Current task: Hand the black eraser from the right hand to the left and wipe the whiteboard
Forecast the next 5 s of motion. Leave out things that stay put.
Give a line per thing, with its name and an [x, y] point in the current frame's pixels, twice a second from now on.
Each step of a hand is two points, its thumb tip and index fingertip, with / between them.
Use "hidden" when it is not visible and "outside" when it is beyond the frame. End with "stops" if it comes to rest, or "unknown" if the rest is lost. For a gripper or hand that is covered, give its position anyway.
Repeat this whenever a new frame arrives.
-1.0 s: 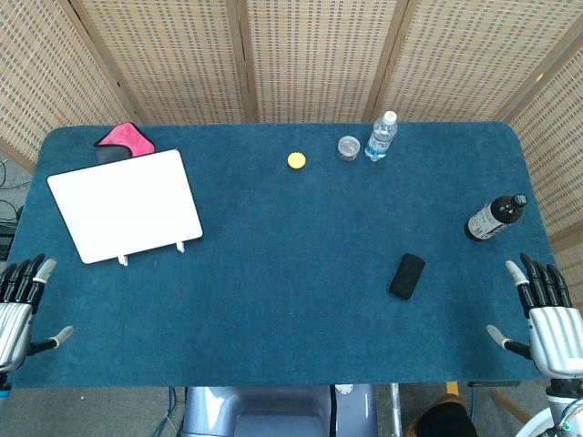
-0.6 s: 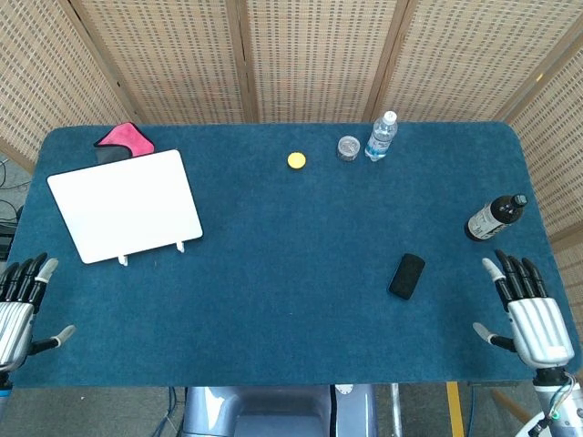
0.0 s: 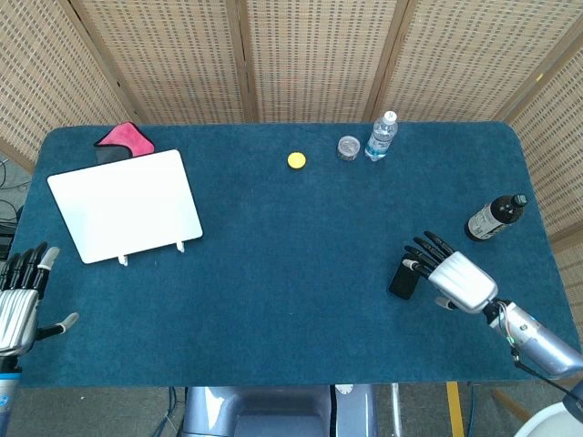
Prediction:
black eraser: [406, 276] [406, 276] [406, 276] [382, 268] [269, 271] [238, 286] stops
left robot hand: [77, 315]/[57, 249] [82, 305]/[64, 241] [80, 302]/[61, 238] [80, 301]/[62, 237] [80, 300]/[61, 236] [77, 301]/[56, 236] [89, 299]/[79, 233] [130, 298]/[142, 235] [192, 295]/[234, 257] [214, 301]/[254, 274] [229, 304]/[268, 281]
right robot hand: [436, 300]/[404, 262] [424, 298]/[385, 270] [416, 294]/[384, 272] [392, 285]/[359, 263] [276, 292]/[244, 277] [240, 305]/[203, 286] [310, 244]/[272, 208] [499, 249]/[508, 184] [498, 282]/[526, 218] stops

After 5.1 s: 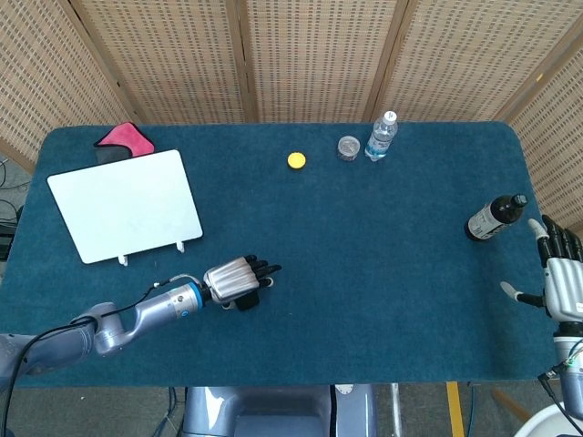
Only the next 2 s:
black eraser: [241, 286] [241, 284] [199, 221] [109, 195] [110, 201]
left robot hand: [232, 305]/[271, 282] [236, 303]/[267, 283] [202, 244]/[227, 220] [125, 211]/[133, 191] [127, 218]/[135, 192]

